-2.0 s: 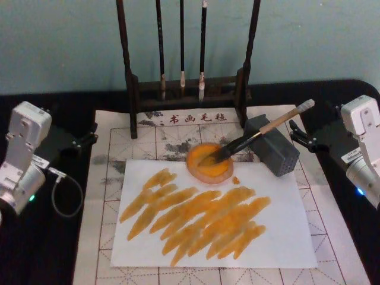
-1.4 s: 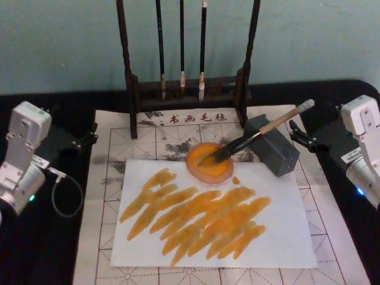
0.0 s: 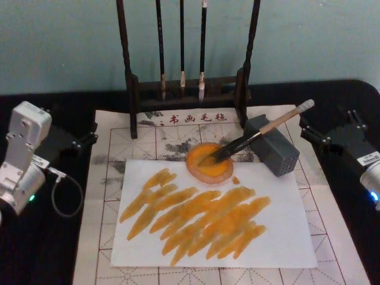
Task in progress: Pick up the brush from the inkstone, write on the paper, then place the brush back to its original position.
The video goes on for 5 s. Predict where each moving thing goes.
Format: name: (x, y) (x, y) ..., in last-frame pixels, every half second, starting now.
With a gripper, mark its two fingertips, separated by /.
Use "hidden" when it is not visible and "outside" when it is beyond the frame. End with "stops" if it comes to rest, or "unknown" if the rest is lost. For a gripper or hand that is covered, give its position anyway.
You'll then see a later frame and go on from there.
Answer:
robot's right gripper: (303, 119)/(337, 106) (303, 115)/(327, 118) (292, 106)/(306, 117) (287, 100)/(295, 115) (286, 101)/(293, 118) (284, 101)/(290, 118) (285, 101)/(291, 117) (285, 101)/(291, 117) (286, 104)/(289, 113) (288, 108)/(289, 112) (288, 108)/(289, 112)

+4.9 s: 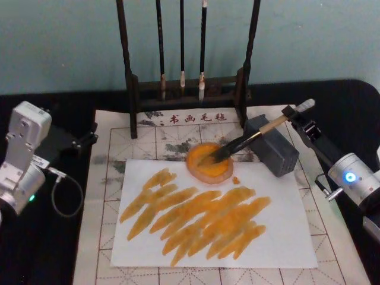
large wooden-handled calligraphy brush: (254, 135) (254, 135) (256, 134) (257, 129) (243, 123) (233, 128) (223, 134) (213, 144) (203, 159) (192, 174) (182, 185)
robot's right gripper: (288, 108)/(289, 112) (288, 108)/(289, 111) (290, 107)/(291, 111) (291, 102)/(292, 105) (277, 94)/(278, 98) (264, 94)/(265, 97) (253, 99)/(254, 101) (242, 105)/(243, 107) (228, 118)/(229, 120) (216, 128)/(217, 130) (200, 139)/(202, 140)

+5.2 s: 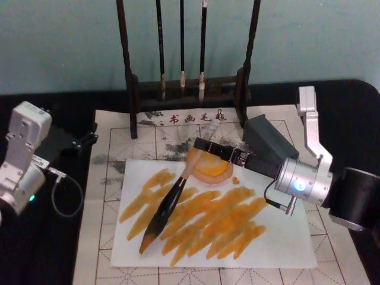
large wooden-handled calligraphy brush: (178, 188) (174, 192) (175, 191) (185, 181) (196, 170) (205, 157) (208, 153) (220, 144) (234, 133) (248, 122) (250, 126)
robot's right gripper: (197, 140)/(199, 141) (191, 145)/(193, 146) (193, 145)/(195, 146) (203, 138)/(205, 139) (217, 128)/(219, 129) (230, 116)/(231, 117) (232, 114)/(234, 116) (248, 104)/(250, 106) (267, 97)/(269, 100) (281, 94)/(283, 97) (282, 98)/(284, 102)

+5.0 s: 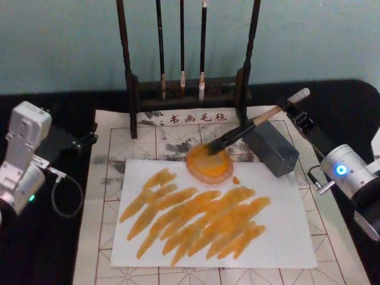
large wooden-handled calligraphy brush: (250, 126) (251, 131) (252, 133) (252, 135) stops
robot's right gripper: (282, 98)/(284, 102) (284, 104)/(286, 107) (284, 107)/(286, 111) (286, 110)/(287, 113) (286, 110)/(288, 114) (286, 110)/(288, 114) (283, 106)/(289, 117) (281, 103)/(291, 120) (284, 103)/(295, 119) (295, 115)/(314, 125) (308, 134)/(337, 135)

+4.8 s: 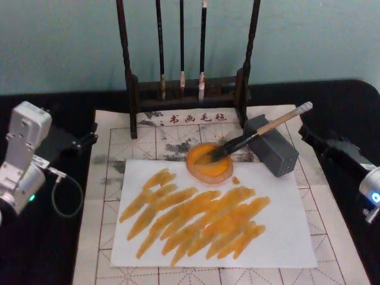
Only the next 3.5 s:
robot's right gripper: (303, 126)/(329, 130) (310, 136)/(339, 137) stops

